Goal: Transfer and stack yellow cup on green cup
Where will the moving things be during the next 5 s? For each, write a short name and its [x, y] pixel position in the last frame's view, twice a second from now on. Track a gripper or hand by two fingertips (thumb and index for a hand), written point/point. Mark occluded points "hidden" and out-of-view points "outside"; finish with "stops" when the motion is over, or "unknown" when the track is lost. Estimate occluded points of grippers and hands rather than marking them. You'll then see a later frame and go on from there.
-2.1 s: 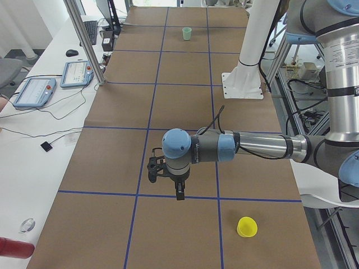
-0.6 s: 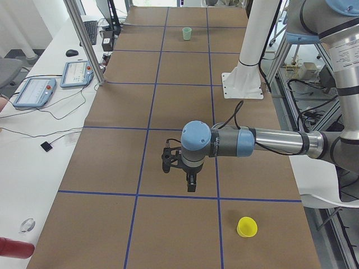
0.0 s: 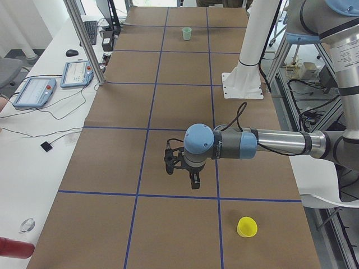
robot's left gripper: [193, 183]/[191, 163] [195, 185]/[192, 165] [193, 184]/[184, 166] [185, 179]/[174, 166] [183, 176]/[167, 169] [202, 183]/[184, 182] [222, 197]/[204, 201] [240, 205]/[223, 211] [252, 207]/[235, 213] [256, 211]/[239, 217] [258, 212]/[240, 217]
robot's right gripper: [181, 8]/[181, 4] [182, 9]/[181, 5] [183, 10]/[182, 6] [184, 13]/[182, 9] [184, 14]/[182, 9] stops

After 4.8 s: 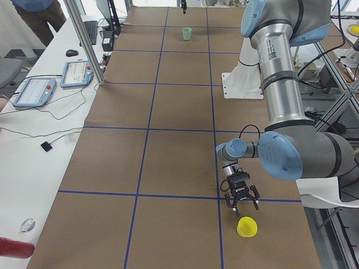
yellow cup: [247, 227] [247, 227] [247, 227] [247, 227] [246, 227] [243, 227] [233, 225] [222, 224] [196, 202] [156, 163] [149, 118]
robot's left gripper: [257, 210]/[240, 216] [258, 212]/[240, 218] [255, 214]/[237, 219] [253, 221]/[234, 225] [253, 227]/[234, 231] [254, 232]/[235, 236] [254, 236]/[240, 239] [247, 238]/[231, 239] [197, 215]/[185, 211] [155, 168]/[149, 161] [138, 114]/[139, 107]

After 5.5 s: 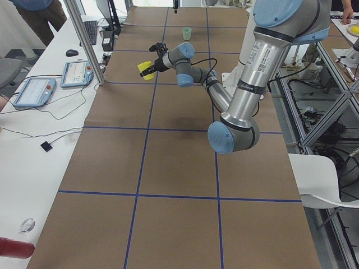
yellow cup: [146, 70] [159, 59] [169, 51] [174, 46] [175, 44] [180, 44] [185, 45] [188, 48] stops
human hand on the left: outside outside outside outside [53, 19]/[53, 22] [55, 27]/[56, 30] [58, 36]/[60, 39] [70, 47]/[75, 50] [72, 49]/[77, 52] [78, 41]/[83, 43] [86, 29]/[91, 30]
human hand on the right: outside outside outside outside [61, 16]/[64, 19] [59, 21]/[62, 23] [57, 27]/[60, 28] [67, 27]/[72, 25] [69, 26]/[75, 24] outside outside
robot's left gripper: [141, 76]/[148, 73] [155, 62]/[163, 60] [167, 53]/[175, 49] [170, 51]/[178, 47] [173, 46]/[181, 42] [173, 44]/[181, 40] [180, 48]/[189, 45] [186, 51]/[195, 49] stops
robot's right gripper: [176, 15]/[175, 11] [170, 16]/[170, 13] [167, 17]/[168, 15] [166, 21]/[167, 19] [166, 26]/[168, 25] [168, 29]/[170, 28] [173, 31]/[175, 30] [178, 34]/[180, 34] [182, 39]/[182, 38] [184, 42]/[184, 41] [188, 45]/[186, 44]

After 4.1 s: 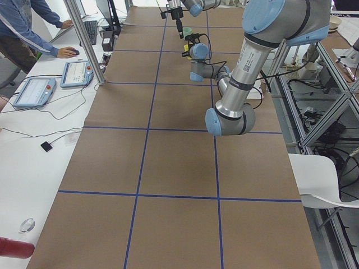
yellow cup: [190, 50] [190, 50] [190, 49] [190, 48] [190, 47] [187, 44] [184, 38] [180, 33] [180, 28] [182, 23] [184, 22]
human hand on the left: [72, 49]/[77, 52] [80, 37]/[86, 39] [88, 26]/[94, 27] [84, 31]/[89, 32] [76, 40]/[80, 41] [73, 45]/[77, 47] [73, 47]/[77, 49] [72, 48]/[78, 51] outside outside outside
human hand on the right: [69, 26]/[75, 24] outside outside outside [69, 26]/[75, 24] [69, 26]/[75, 24] [69, 26]/[75, 24] [69, 26]/[75, 24] [63, 27]/[68, 26] [52, 27]/[56, 28] outside
robot's left gripper: [186, 54]/[195, 52] [186, 53]/[195, 51] [186, 53]/[195, 51] [186, 51]/[195, 49] [186, 51]/[195, 49] [186, 51]/[195, 49] [185, 50]/[197, 47] [184, 50]/[197, 47] [179, 53]/[191, 49] stops
robot's right gripper: [182, 40]/[183, 39] [186, 44]/[185, 42] [188, 45]/[187, 44] [189, 47]/[188, 46] [189, 47]/[189, 47] [190, 46]/[190, 46] [190, 42]/[190, 42] [182, 33]/[182, 33] [177, 24]/[177, 24] [182, 21]/[182, 21] [185, 21]/[185, 21]

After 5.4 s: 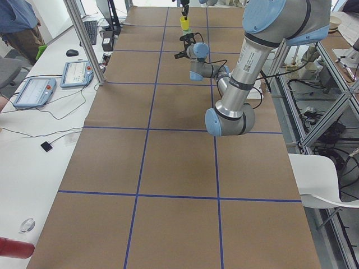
yellow cup: [185, 23] [185, 24] [185, 24] [186, 25] [186, 27] [186, 28] stops
human hand on the left: outside outside outside outside outside outside outside [11, 63]/[13, 67] [11, 63]/[14, 66] [17, 58]/[19, 62] [28, 49]/[30, 53]
human hand on the right: outside outside outside outside outside outside outside outside outside [31, 33]/[34, 35] [42, 26]/[45, 28]
robot's left gripper: [177, 55]/[189, 51] [178, 55]/[189, 51] [178, 55]/[190, 51] [178, 55]/[190, 51] [178, 55]/[190, 51] [178, 55]/[190, 51] [177, 57]/[188, 52] [156, 75]/[166, 70] [139, 98]/[147, 92] [132, 128]/[140, 117] [138, 158]/[147, 143]
robot's right gripper: [186, 22]/[186, 22] [187, 23]/[187, 22] [187, 23]/[187, 23] [187, 23]/[187, 23] [187, 23]/[187, 23] [187, 24]/[188, 23] [186, 24]/[188, 21] [182, 24]/[184, 19] [173, 22]/[176, 18] [170, 17]/[171, 13] [169, 13]/[170, 9]

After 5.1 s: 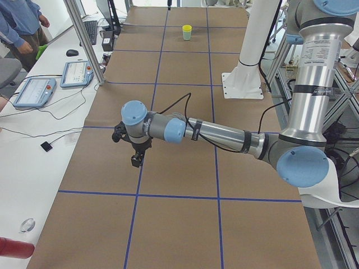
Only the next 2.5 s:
human hand on the left: [30, 47]/[32, 52] [36, 40]/[37, 45] [34, 44]/[35, 48] [32, 48]/[32, 52] [30, 52]/[30, 57] [27, 57]/[28, 61]
human hand on the right: [44, 25]/[48, 27] [46, 24]/[50, 26] [47, 26]/[51, 28] [47, 28]/[50, 30] [46, 30]/[49, 32] [45, 32]/[48, 34]
robot's left gripper: [141, 164]/[149, 148] [151, 190]/[159, 172] [155, 187]/[161, 168] [154, 183]/[160, 164] [153, 179]/[159, 161] [151, 177]/[158, 159]

